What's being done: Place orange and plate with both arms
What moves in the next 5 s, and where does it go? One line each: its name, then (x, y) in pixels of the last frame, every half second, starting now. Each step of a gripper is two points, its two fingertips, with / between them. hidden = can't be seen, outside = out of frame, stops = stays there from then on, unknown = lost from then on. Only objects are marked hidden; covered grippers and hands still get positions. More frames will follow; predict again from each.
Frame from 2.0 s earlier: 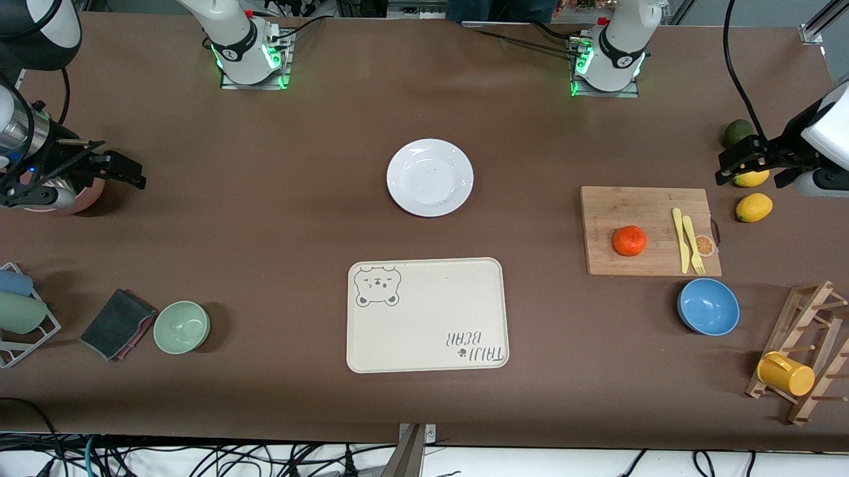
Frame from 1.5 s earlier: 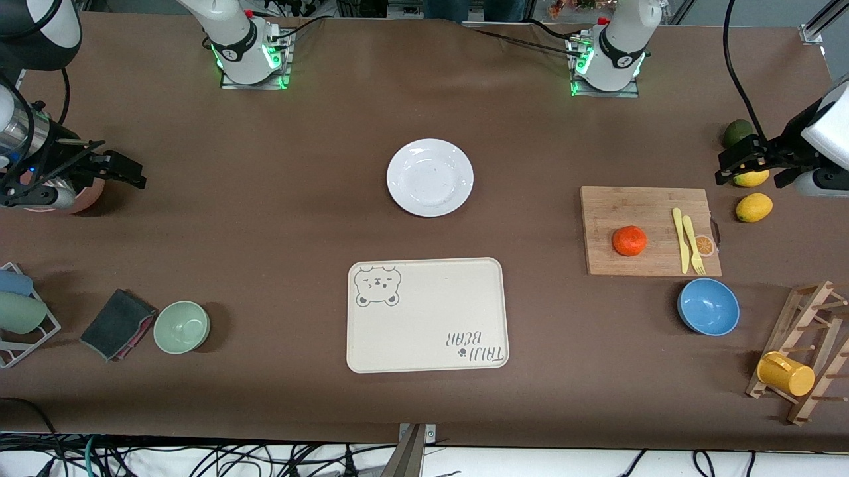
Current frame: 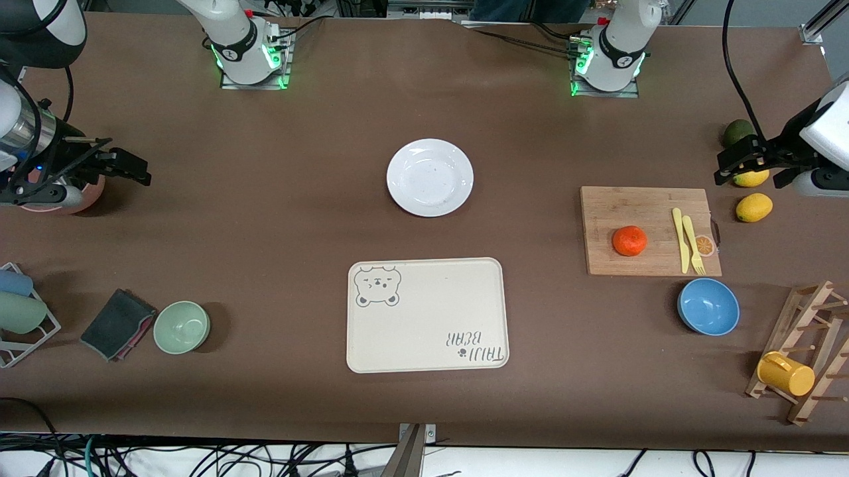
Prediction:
orange: (629, 241) (629, 241) (629, 241) (629, 241) (629, 241) (629, 241) (629, 241) (629, 241) (628, 241) (619, 240) (562, 229)
robot's left gripper: (718, 179)/(773, 182) (716, 182)/(770, 185) (698, 204)/(748, 212) (675, 228)/(719, 236) (644, 245)/(685, 254) (622, 245)/(659, 254) (617, 237)/(652, 245) (616, 235)/(650, 242) (616, 238)/(642, 243) (604, 238)/(630, 242) (548, 230)/(575, 229)

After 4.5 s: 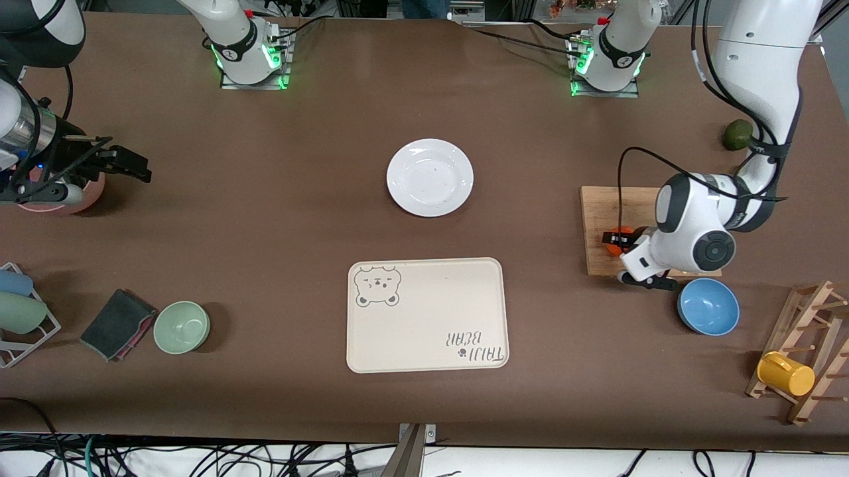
orange: (622, 241) (566, 230) (498, 201) (440, 179) (430, 185) (432, 192) stops
robot's left gripper: (607, 238)/(632, 242) (553, 232)/(579, 231) (482, 202)/(508, 195) (424, 180)/(447, 169) (415, 184)/(436, 172) (410, 186)/(438, 170) (417, 191)/(446, 173) (464, 213)/(498, 195) (539, 238)/(576, 226) (612, 260)/(652, 251) (667, 260)/(711, 250)
robot's right gripper: (100, 176)/(147, 178) (100, 176)/(146, 178) (97, 176)/(143, 178) (96, 176)/(143, 177) (96, 175)/(143, 177) (96, 175)/(142, 177) (116, 172)/(162, 173) (183, 165)/(226, 160) (282, 165)/(314, 159) (366, 177)/(389, 174) (380, 181)/(396, 174)

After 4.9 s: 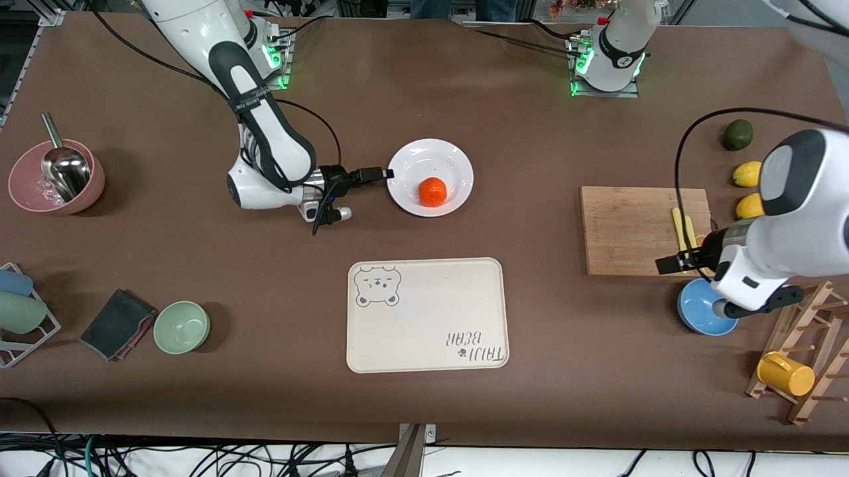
orange: (432, 192) (432, 192) (437, 192) (442, 193) (442, 230) (440, 277) (438, 324) (440, 335) stops
white plate: (430, 178) (430, 178) (434, 176) (439, 177) (437, 215) (432, 264) (428, 313) (430, 324) stops
robot's left gripper: (659, 263)/(702, 252) (685, 249)/(732, 243) (704, 236)/(753, 231) (703, 196)/(755, 194) (717, 176)/(772, 176) (720, 176)/(774, 176) (734, 176)/(789, 175) (730, 177)/(784, 176) stops
robot's right gripper: (374, 180)/(392, 173) (390, 183)/(406, 176) (400, 184)/(411, 179) (408, 182)/(409, 182) (409, 198)/(410, 198) (390, 246)/(391, 245) (394, 303)/(395, 303) (400, 312)/(405, 313) (372, 306)/(396, 303) (303, 295)/(336, 282) (213, 263)/(255, 246)

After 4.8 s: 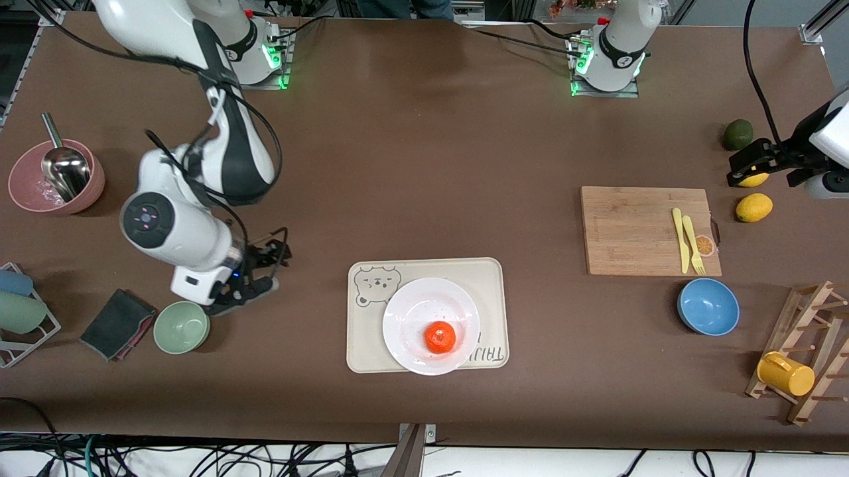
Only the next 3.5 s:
robot's right gripper: (243, 279)/(281, 263) (150, 202)/(198, 185) (108, 168)/(160, 153) (91, 169)/(141, 156) (89, 175)/(138, 171) (66, 176)/(115, 174) (59, 185)/(109, 183) (67, 188)/(116, 185)

